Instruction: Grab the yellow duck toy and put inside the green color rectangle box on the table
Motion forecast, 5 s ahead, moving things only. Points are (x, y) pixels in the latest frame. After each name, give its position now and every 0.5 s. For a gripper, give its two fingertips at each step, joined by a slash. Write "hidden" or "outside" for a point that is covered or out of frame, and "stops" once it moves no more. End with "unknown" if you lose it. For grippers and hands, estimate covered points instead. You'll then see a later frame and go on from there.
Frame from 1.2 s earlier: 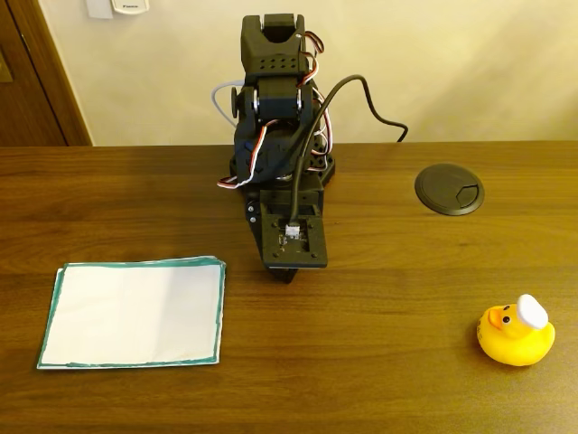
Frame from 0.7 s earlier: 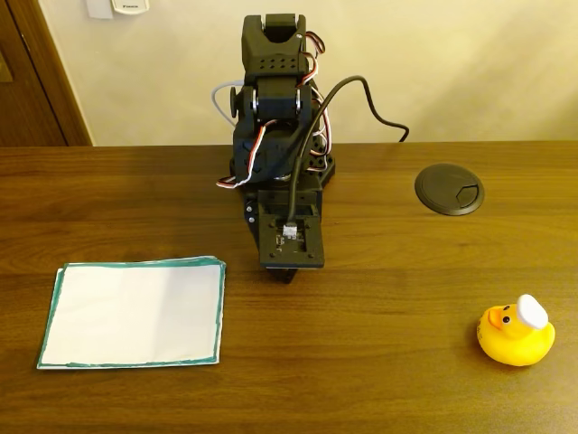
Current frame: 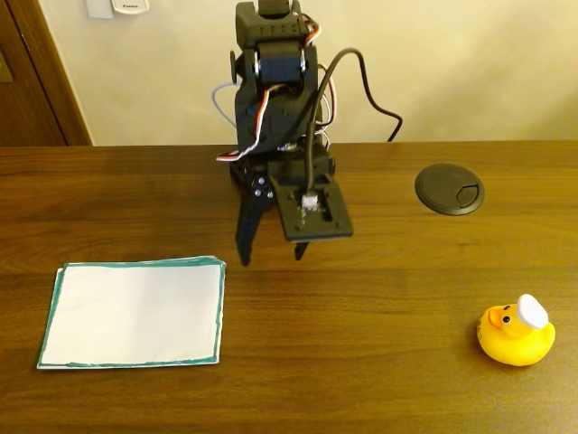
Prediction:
yellow rubber duck: (516, 332) (516, 332) (516, 332) (516, 332) (516, 332) (516, 332) (516, 332) (487, 325) (459, 318) (431, 311) (184, 315)
gripper: (299, 261)/(258, 265) (404, 233)/(348, 268) (507, 257)/(473, 306) (567, 279)/(539, 332) (534, 285)/(511, 336) (517, 291)/(489, 342) (527, 295)/(493, 343) (528, 301)/(505, 331) (532, 305)/(524, 315) (424, 299)/(415, 306) (195, 303)/(181, 304)

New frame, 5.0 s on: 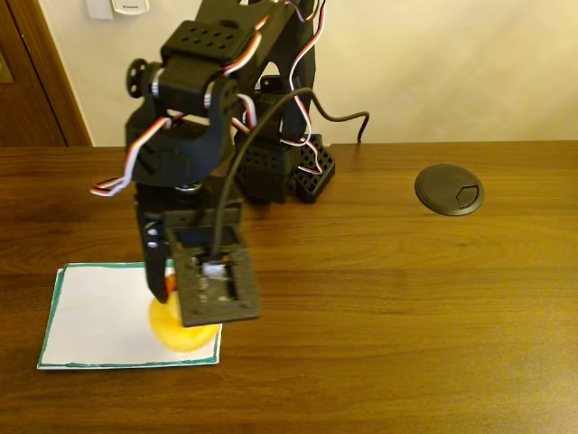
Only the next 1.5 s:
yellow rubber duck: (184, 315) (158, 309) (133, 304) (133, 304)
gripper: (195, 303)/(181, 304) (152, 288)/(139, 287) (174, 266)/(108, 260) (298, 282)/(298, 283)

